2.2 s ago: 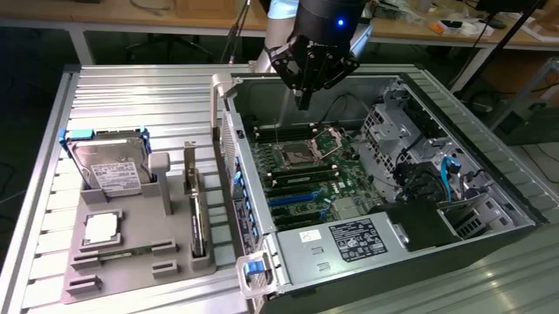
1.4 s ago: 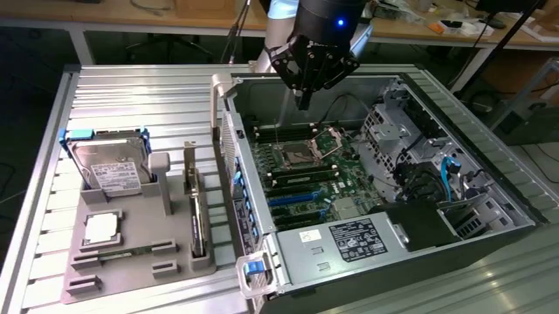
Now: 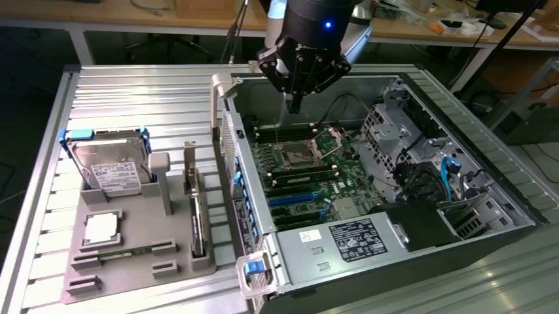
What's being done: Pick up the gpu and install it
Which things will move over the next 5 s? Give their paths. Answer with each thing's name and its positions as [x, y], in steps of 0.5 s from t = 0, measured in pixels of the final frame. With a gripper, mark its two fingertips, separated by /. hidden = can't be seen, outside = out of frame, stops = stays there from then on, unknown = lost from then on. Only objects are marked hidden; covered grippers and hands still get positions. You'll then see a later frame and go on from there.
gripper: [293, 108]/[292, 108] [291, 110]/[291, 110] [288, 112]/[288, 112] [285, 114]/[284, 114] [282, 117]/[282, 117] [279, 121]/[279, 121] [274, 126]/[274, 126] [264, 130]/[263, 130] [254, 131]/[254, 131] [248, 131]/[247, 131] [239, 132]/[239, 132]

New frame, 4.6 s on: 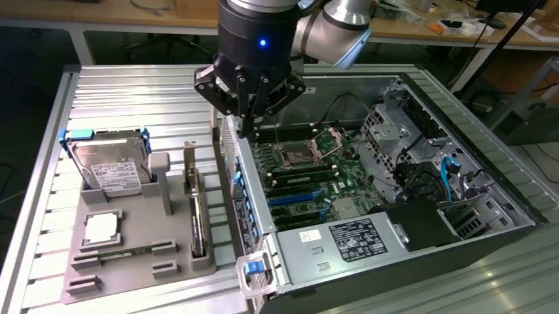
gripper: [245, 131]/[245, 131] [237, 132]/[237, 132] [229, 133]/[228, 133] [222, 133]/[221, 133] [216, 134]/[215, 134] [215, 134]/[215, 134] [215, 134]/[215, 134] [217, 134]/[214, 134] [230, 133]/[200, 133] stops

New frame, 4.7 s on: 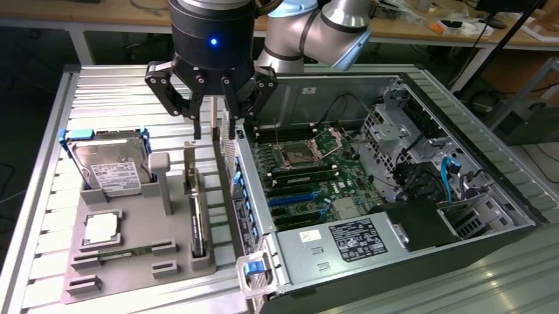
gripper: [230, 133]/[200, 133] [230, 133]/[200, 133] [230, 133]/[200, 133] [233, 133]/[197, 133] [232, 134]/[196, 134] [232, 134]/[196, 134] [228, 137]/[193, 138] [225, 142]/[189, 142] [223, 147]/[189, 147] [220, 155]/[186, 155] [216, 161]/[183, 162]

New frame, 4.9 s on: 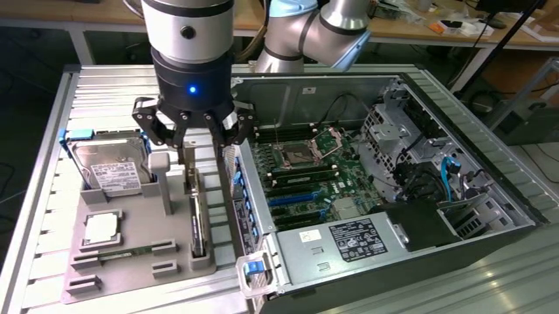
gripper: [217, 160]/[184, 161] [215, 166]/[182, 167] [214, 175]/[181, 176] [213, 184]/[180, 186] [213, 191]/[181, 192] [214, 197]/[182, 199] [213, 201]/[182, 203] [212, 204]/[181, 206] [211, 205]/[180, 207] [210, 208]/[179, 210] [209, 211]/[178, 213]

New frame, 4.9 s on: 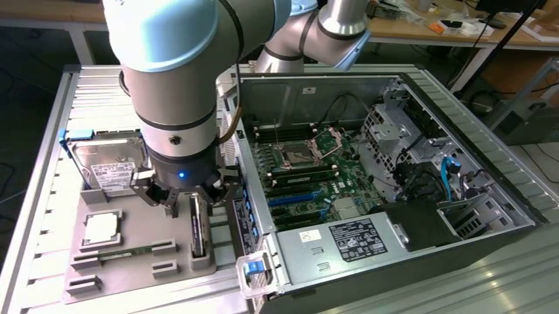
gripper: [209, 210]/[178, 212] [209, 212]/[179, 214] [209, 210]/[180, 212] [210, 210]/[181, 212] [206, 211]/[185, 212] [206, 211]/[186, 212] [203, 211]/[189, 212] stops

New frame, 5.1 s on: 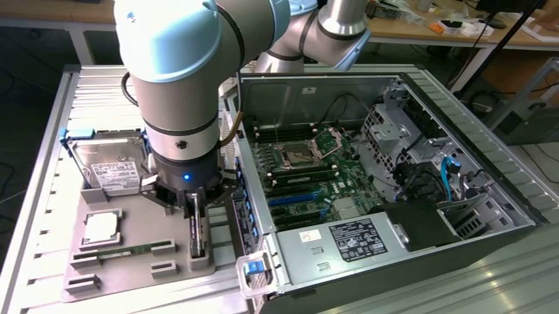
graphics card: [195, 211] [195, 209] [194, 207] [194, 205] [194, 203] [194, 201] [193, 199] [193, 197] [193, 194] [192, 189] [192, 187]
gripper: [201, 211]/[190, 212] [201, 209]/[190, 210] [201, 206]/[190, 207] [201, 201]/[189, 202] [201, 200]/[189, 201] [201, 200]/[189, 201] [201, 200]/[189, 201] [200, 195]/[189, 196] [200, 188]/[188, 189] [200, 185]/[187, 186] [200, 181]/[187, 182]

